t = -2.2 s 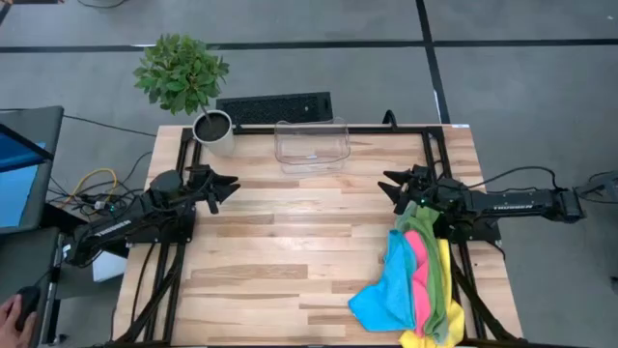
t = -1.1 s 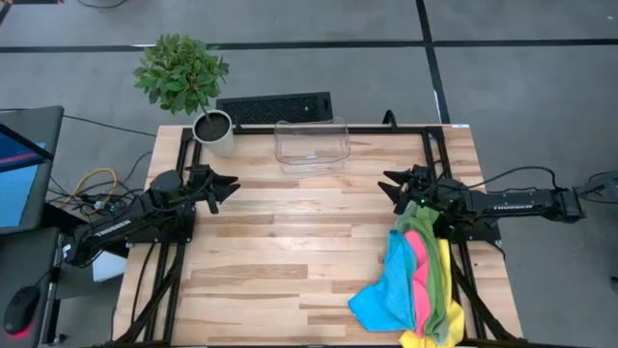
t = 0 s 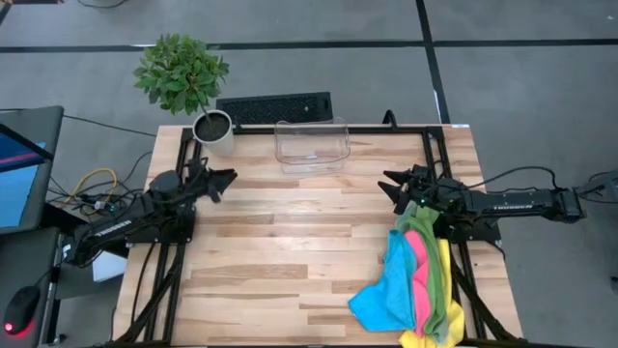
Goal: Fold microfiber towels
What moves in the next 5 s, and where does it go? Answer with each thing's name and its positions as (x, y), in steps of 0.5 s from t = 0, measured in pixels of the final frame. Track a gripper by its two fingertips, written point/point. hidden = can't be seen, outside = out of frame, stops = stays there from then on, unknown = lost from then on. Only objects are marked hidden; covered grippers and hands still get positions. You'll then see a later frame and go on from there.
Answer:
robot's left gripper: (235, 170)/(238, 174) (230, 162)/(233, 164) (229, 166)/(226, 170) (233, 166)/(230, 171) (235, 168)/(234, 174) stops
robot's right gripper: (377, 182)/(383, 172) (380, 175)/(386, 165) (383, 172)/(386, 163) (372, 190)/(378, 173) (372, 250)/(373, 230) (388, 273)/(386, 253) (394, 268)/(391, 249) (396, 259)/(395, 255) (382, 254)/(382, 252) (372, 246)/(371, 240) (386, 257)/(379, 243)

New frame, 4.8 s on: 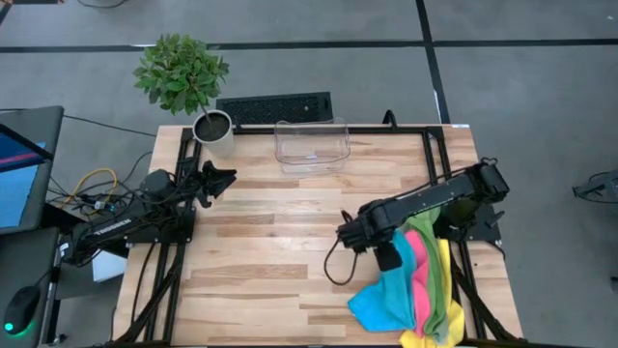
blue microfiber towel: (388, 289) (387, 288) (387, 288) (381, 281) (357, 251) (347, 239) (347, 239) (347, 239) (345, 237) (330, 231) (319, 222)
robot's left gripper: (237, 171)/(237, 177) (237, 171)/(237, 177) (237, 171)/(237, 177) (238, 174)/(237, 181) (247, 190)/(247, 199) (261, 204)/(263, 215) (292, 220)/(296, 234) (304, 226)/(308, 240) (300, 234)/(302, 239) (278, 224)/(278, 224) (260, 209)/(260, 209)
robot's right gripper: (384, 251)/(378, 237) (393, 257)/(386, 244) (399, 256)/(395, 248) (377, 242)/(377, 242) (338, 207)/(338, 207) (333, 202)/(333, 202) (332, 202)/(332, 202) (332, 203)/(332, 202) (332, 203)/(332, 202) (341, 201)/(340, 200) (340, 189)/(340, 181)

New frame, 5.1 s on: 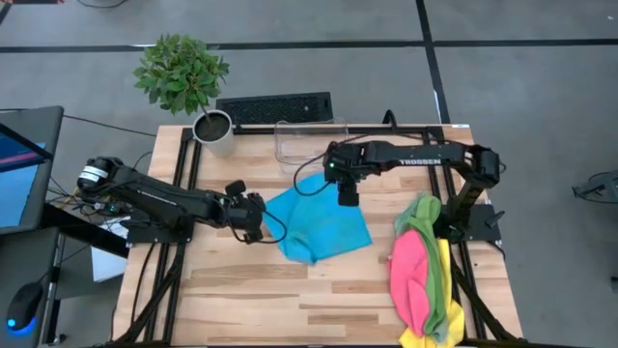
blue microfiber towel: (317, 220) (316, 223) (316, 229) (316, 235) (316, 241) (314, 237) (311, 233) (309, 236) (310, 245) (312, 240) (314, 232)
robot's left gripper: (260, 210)/(260, 210) (259, 222)/(259, 222) (256, 224)/(256, 224) (257, 223)/(257, 223) (257, 222)/(257, 222) (257, 214)/(257, 214) (258, 215)/(258, 215) (251, 228)/(251, 228) (248, 226)/(248, 226) (254, 205)/(254, 205) (258, 184)/(258, 184)
robot's right gripper: (339, 186)/(340, 176) (342, 197)/(345, 186) (352, 238)/(354, 228) (349, 207)/(354, 194) (349, 204)/(354, 192) (349, 197)/(349, 196) (351, 200)/(352, 199) (358, 223)/(358, 222) (367, 224)/(367, 223) (369, 201)/(370, 200) (371, 187)/(371, 186)

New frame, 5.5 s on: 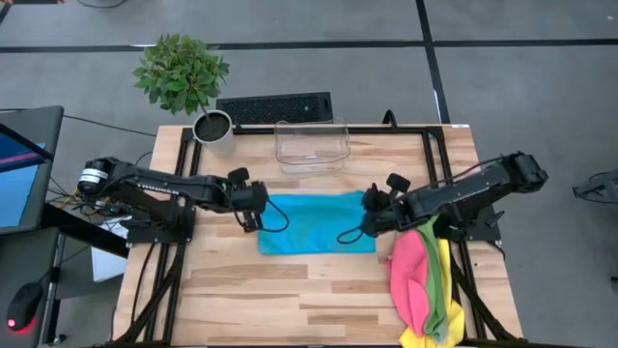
blue microfiber towel: (317, 223) (316, 230) (316, 233) (316, 233) (316, 234) (316, 236) (316, 236) (317, 235) stops
robot's left gripper: (260, 200)/(260, 200) (262, 219)/(262, 219) (263, 228)/(263, 228) (264, 234)/(264, 234) (265, 243)/(265, 247) (268, 240)/(268, 251) (275, 224)/(276, 230) (265, 224)/(266, 227) stops
robot's right gripper: (370, 198)/(370, 198) (369, 220)/(370, 219) (369, 229)/(370, 228) (371, 233)/(372, 231) (373, 238)/(375, 234) (371, 241)/(376, 229) (359, 224)/(364, 214) (363, 223)/(368, 215) (362, 214)/(367, 206) (368, 214)/(374, 203) (372, 213)/(373, 211)

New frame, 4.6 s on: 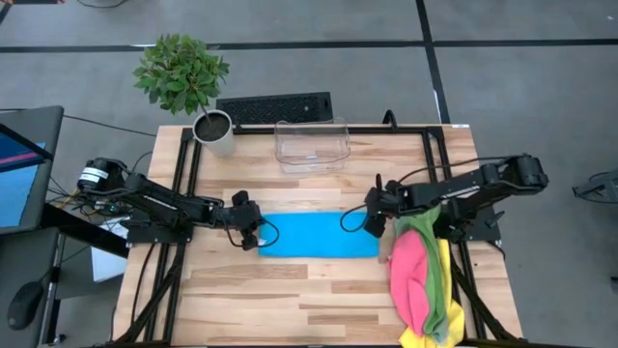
blue microfiber towel: (318, 235) (322, 233) (318, 230) (306, 231) (302, 231) stops
robot's right gripper: (369, 215)/(375, 204) (371, 211)/(371, 211) (350, 209)/(350, 208) (322, 208)/(323, 206) (311, 206)/(311, 204) (310, 207)/(311, 205) (305, 207)/(309, 199) (299, 213)/(303, 203) (299, 209)/(303, 201) (297, 211)/(299, 203) (302, 208)/(305, 202)

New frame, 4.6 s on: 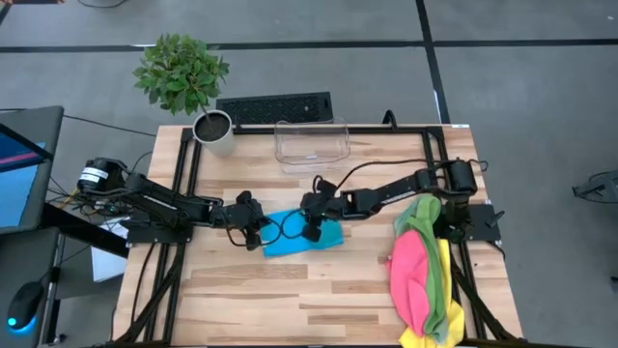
blue microfiber towel: (302, 230) (301, 227) (301, 224) (300, 223) (300, 223) (299, 222) (297, 222) stops
robot's left gripper: (270, 221)/(271, 223) (269, 221)/(270, 223) (269, 222)/(269, 224) (269, 220)/(270, 222) (270, 220)/(271, 222) (270, 220)/(271, 222) (270, 222)/(271, 223) (256, 204)/(260, 209) (250, 205)/(255, 211) (254, 208)/(256, 210) (266, 213)/(266, 213)
robot's right gripper: (299, 212)/(302, 205) (302, 205)/(305, 199) (298, 204)/(300, 199) (302, 202)/(305, 197) (301, 196)/(305, 190) (323, 213)/(327, 208) (318, 212)/(322, 207) (314, 214)/(319, 209) stops

